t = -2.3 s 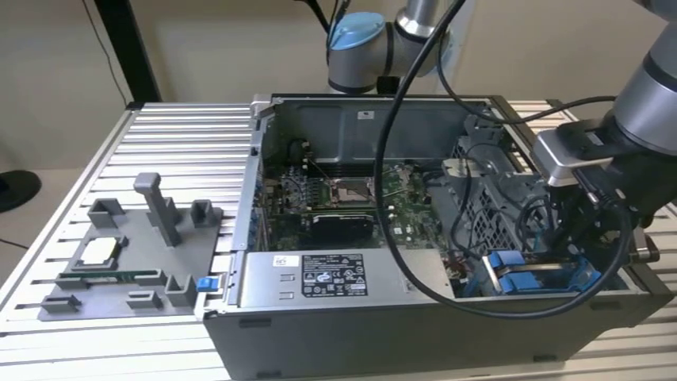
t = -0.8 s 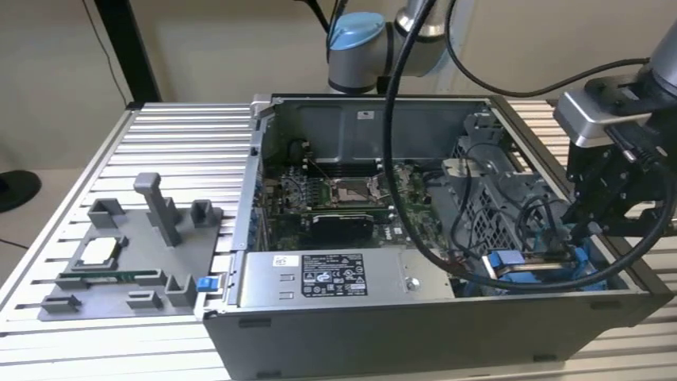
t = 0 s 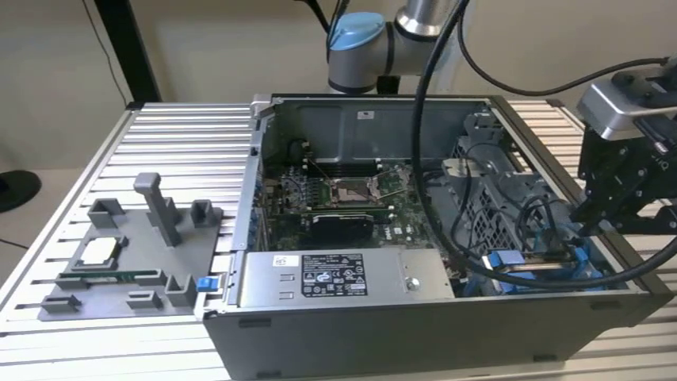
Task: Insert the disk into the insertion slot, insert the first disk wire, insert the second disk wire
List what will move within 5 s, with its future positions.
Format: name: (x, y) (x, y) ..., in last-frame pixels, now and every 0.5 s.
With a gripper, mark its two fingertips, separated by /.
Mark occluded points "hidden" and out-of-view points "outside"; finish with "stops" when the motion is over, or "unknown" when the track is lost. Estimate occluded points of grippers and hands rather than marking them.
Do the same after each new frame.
gripper: (582, 224)/(582, 224) (587, 224)/(587, 224) (595, 223)/(595, 223) (601, 223)/(601, 223) (601, 225)/(601, 225) (598, 225)/(598, 225) (583, 189)/(631, 255) (582, 190)/(629, 256) (580, 190)/(627, 256) stops

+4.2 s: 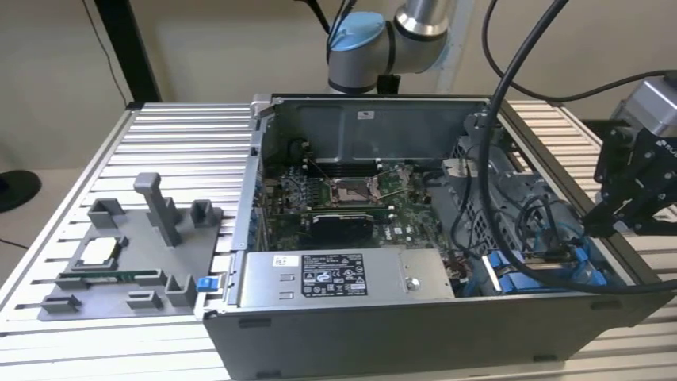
gripper: (579, 190)/(625, 255) (578, 189)/(623, 253) (577, 189)/(623, 254) (589, 226)/(589, 226) (589, 225)/(589, 225) (588, 225)/(588, 225) (586, 225)/(586, 225) (588, 220)/(588, 220) (591, 213)/(591, 213) (586, 209)/(586, 209) (575, 209)/(575, 209)

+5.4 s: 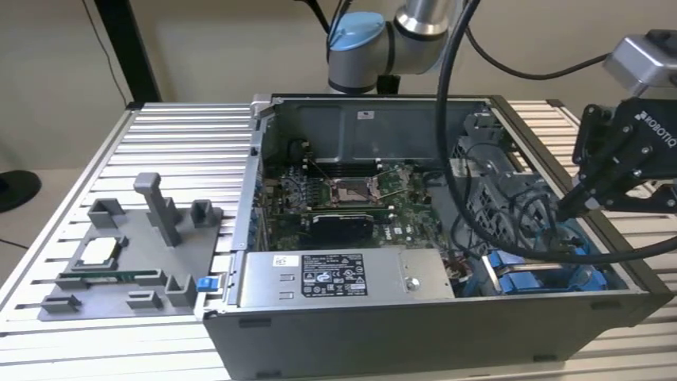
gripper: (564, 209)/(564, 209) (550, 213)/(550, 213) (549, 216)/(549, 216) (553, 219)/(553, 219) (556, 222)/(556, 222) (557, 225)/(557, 225) (558, 226)/(558, 226) (557, 226)/(557, 226) (554, 228)/(554, 228) (552, 232)/(552, 232) (549, 234)/(549, 234)

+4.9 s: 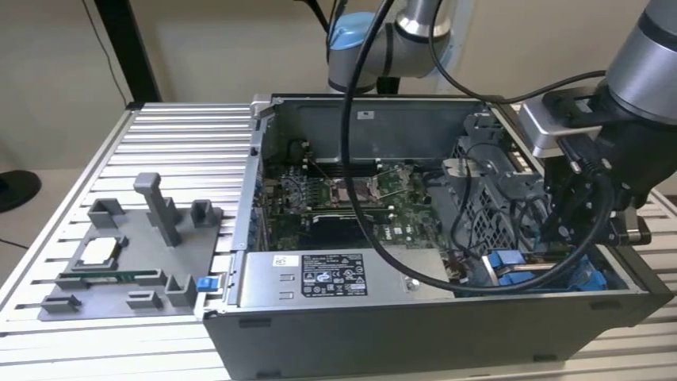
gripper: (549, 234)/(549, 234) (549, 234)/(549, 234) (549, 233)/(549, 233) (549, 233)/(549, 233) (547, 230)/(547, 230) (549, 232)/(549, 232) (552, 235)/(552, 235) (540, 197)/(579, 266) (540, 195)/(580, 264) (537, 193)/(577, 261) (534, 188)/(572, 256)

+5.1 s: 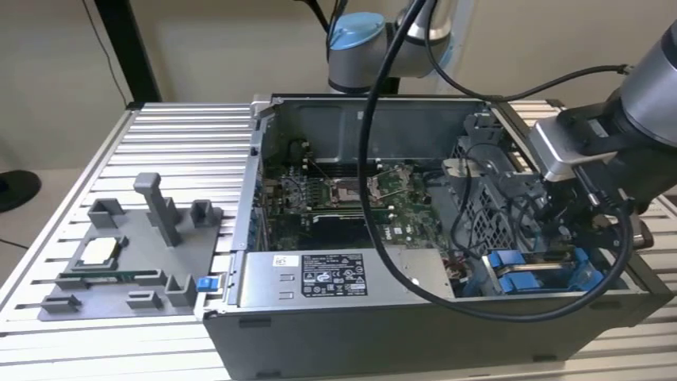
gripper: (538, 202)/(560, 242) (543, 218)/(543, 218) (545, 214)/(545, 214) (543, 220)/(543, 220) (545, 229)/(545, 229) (547, 236)/(547, 236) (546, 241)/(546, 241) stops

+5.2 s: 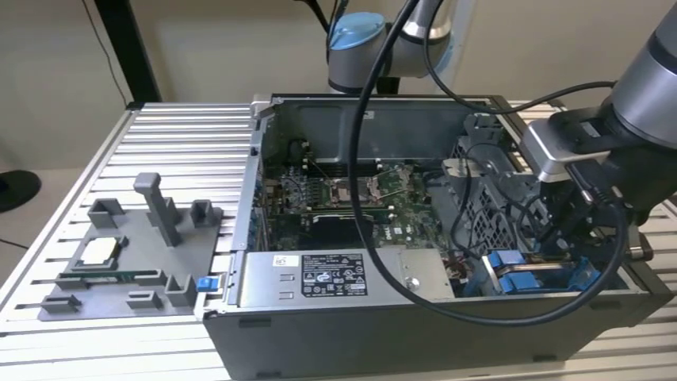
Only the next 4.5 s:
gripper: (545, 242)/(545, 242) (545, 243)/(545, 243) (544, 243)/(544, 243) (544, 244)/(544, 244) (543, 245)/(543, 245) (542, 246)/(542, 246) (540, 247)/(540, 247) (539, 250)/(539, 250) (534, 234)/(549, 262) (533, 204)/(570, 272)

